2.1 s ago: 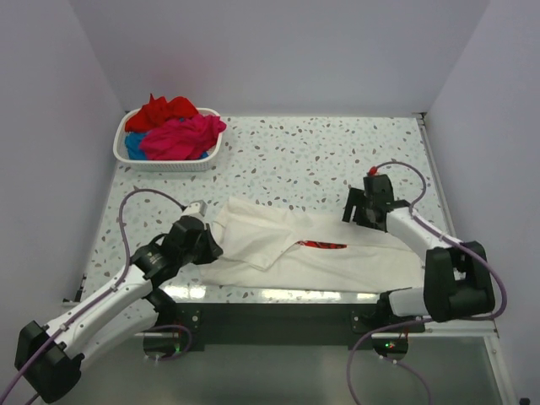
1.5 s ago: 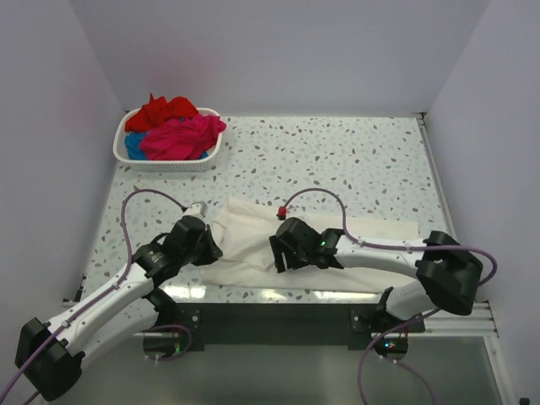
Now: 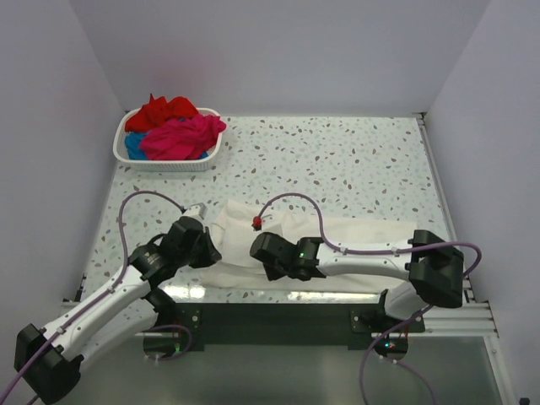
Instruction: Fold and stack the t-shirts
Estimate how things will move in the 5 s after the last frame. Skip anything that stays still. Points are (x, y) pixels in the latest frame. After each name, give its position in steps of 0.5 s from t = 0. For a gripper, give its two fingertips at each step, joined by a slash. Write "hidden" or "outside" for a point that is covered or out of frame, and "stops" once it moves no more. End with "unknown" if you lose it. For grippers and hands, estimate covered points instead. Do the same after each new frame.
robot's left gripper: (220, 256)/(220, 256) (218, 261)/(218, 261) (219, 267)/(220, 267) (209, 265)/(232, 266) (224, 217)/(245, 215) (221, 208)/(237, 205) (225, 209)/(238, 206) (223, 209)/(237, 207) (231, 210)/(231, 210) (220, 209)/(220, 209) (217, 210)/(217, 210)
robot's right gripper: (268, 269)/(268, 269) (269, 276)/(269, 276) (272, 280)/(273, 280) (271, 288)/(284, 281) (297, 233)/(316, 230) (327, 222)/(345, 224) (347, 220)/(365, 225) (358, 220)/(376, 226) (374, 222)/(390, 231) (378, 216)/(393, 225) (381, 218)/(397, 228)

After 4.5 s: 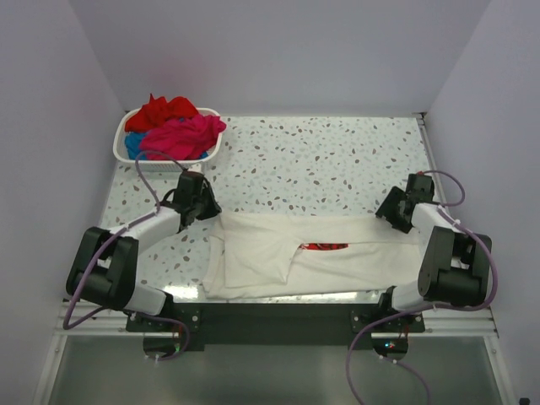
white t-shirt with red print: (312, 255) (312, 255) (312, 255) (310, 253) (302, 246) (293, 241) (289, 240) (293, 236) (300, 230) (302, 228) (308, 224)
robot's left gripper: (220, 209)/(220, 209) (216, 210)/(217, 210) (212, 196)/(235, 193) (239, 233)/(262, 230) (226, 223)/(248, 216) (211, 217)/(234, 209) (205, 216)/(230, 210) (221, 216)/(244, 211) (249, 187)/(273, 184) (250, 170)/(275, 170) (228, 215)/(253, 215)
robot's right gripper: (378, 216)/(393, 225) (381, 218)/(397, 228) (373, 207)/(393, 216) (341, 221)/(361, 226) (329, 219)/(348, 223) (314, 210)/(334, 213) (349, 201)/(372, 207) (347, 219)/(368, 223) (346, 229)/(367, 234) (332, 218)/(356, 219) (320, 225)/(342, 224)

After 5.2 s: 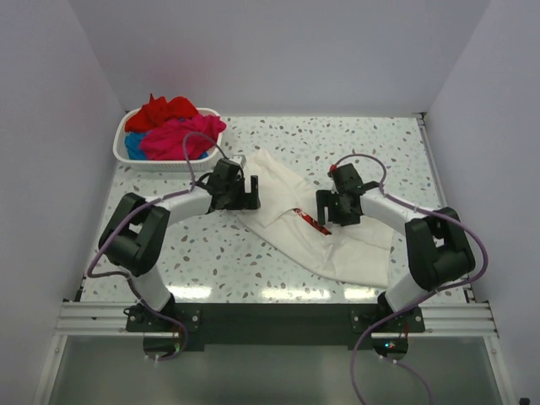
white t-shirt with red print: (310, 222) (311, 219) (302, 216) (300, 217) (300, 221) (299, 220) (298, 216) (297, 212) (294, 206) stops
robot's left gripper: (235, 206)/(260, 206) (256, 169)/(279, 170) (255, 155)/(278, 153) (254, 149)/(277, 148) (267, 167)/(291, 169) (270, 181)/(293, 183) (274, 171)/(296, 173) (275, 163)/(296, 164) (268, 161)/(290, 163) (242, 218)/(268, 224) (237, 267)/(262, 271)
robot's right gripper: (318, 224)/(340, 224) (310, 227)/(332, 227) (294, 243)/(317, 242) (296, 260)/(321, 259) (288, 278)/(313, 274) (286, 245)/(314, 242) (293, 219)/(320, 217) (288, 212)/(313, 210) (285, 204)/(311, 202) (305, 246)/(332, 243) (318, 271)/(342, 271)

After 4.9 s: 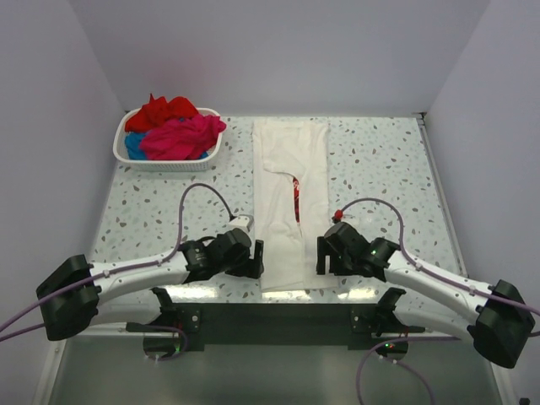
white t-shirt with red print: (294, 205) (294, 205) (293, 205) (293, 205) (293, 205) (292, 207) (291, 208) (289, 205) (289, 191) (291, 182) (291, 179)
robot's left gripper: (237, 264)/(262, 269) (243, 272)/(267, 275) (254, 280)/(269, 283) (258, 284)/(264, 285) (264, 287)/(264, 287) (259, 289)/(259, 289) (257, 290)/(257, 290) (263, 279)/(263, 279) (258, 247)/(258, 247) (262, 209)/(262, 209) (265, 190)/(265, 190)
robot's right gripper: (317, 269)/(342, 269) (319, 277)/(343, 278) (318, 280)/(341, 281) (321, 282)/(336, 282) (322, 282)/(335, 282) (325, 283)/(332, 283) (325, 282)/(327, 282) (316, 270)/(316, 270) (317, 239)/(317, 239) (322, 205)/(323, 205) (319, 183)/(319, 183)

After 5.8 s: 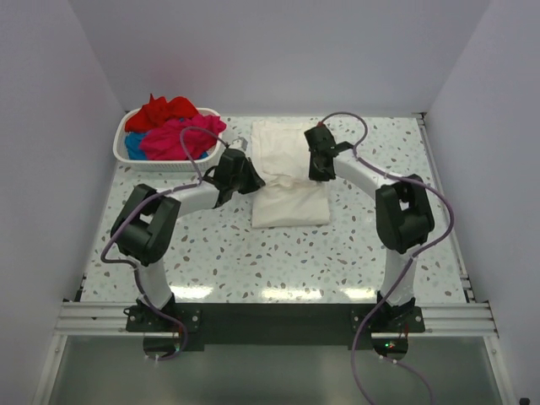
white t-shirt with red print: (290, 174) (290, 174) (290, 174) (290, 174) (290, 174) (290, 175) (292, 180) (297, 206) (301, 227) (306, 233) (314, 225)
robot's left gripper: (262, 183)/(264, 182) (241, 165)/(263, 160) (235, 208)/(255, 205) (243, 214)/(262, 212) (243, 217)/(257, 216) (253, 222)/(258, 222) (257, 226)/(257, 226) (247, 250)/(247, 250) (247, 261)/(247, 261) (248, 246)/(248, 246) (266, 220)/(266, 220)
robot's right gripper: (318, 178)/(319, 178) (314, 164)/(340, 166) (319, 213)/(338, 215) (322, 222)/(337, 223) (322, 218)/(332, 219) (322, 216)/(329, 217) (325, 222)/(325, 222) (322, 261)/(323, 261) (322, 281)/(322, 281) (317, 275)/(317, 275) (338, 252)/(338, 252)

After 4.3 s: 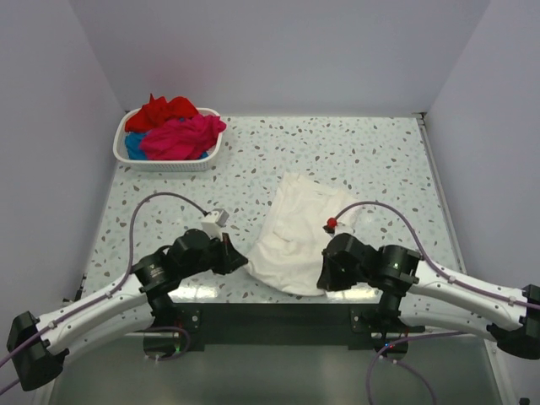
white t-shirt with red print: (303, 236) (309, 229) (320, 221) (320, 220) (321, 219) (321, 219) (323, 217) stops
robot's left gripper: (246, 259)/(246, 259) (254, 236)/(254, 236) (270, 210)/(270, 210) (273, 204)/(273, 204) (278, 201)/(278, 201) (284, 188)/(284, 188) (279, 165)/(301, 166) (280, 185)/(303, 190) (292, 207)/(314, 213) (282, 227)/(303, 232) (283, 216)/(305, 220)
robot's right gripper: (319, 284)/(319, 284) (326, 264)/(326, 264) (348, 242)/(348, 242) (354, 226)/(355, 226) (358, 213)/(358, 213) (359, 204)/(359, 204) (353, 191)/(376, 197) (345, 192)/(373, 199) (344, 214)/(369, 223) (346, 224)/(371, 235) (343, 215)/(363, 226)

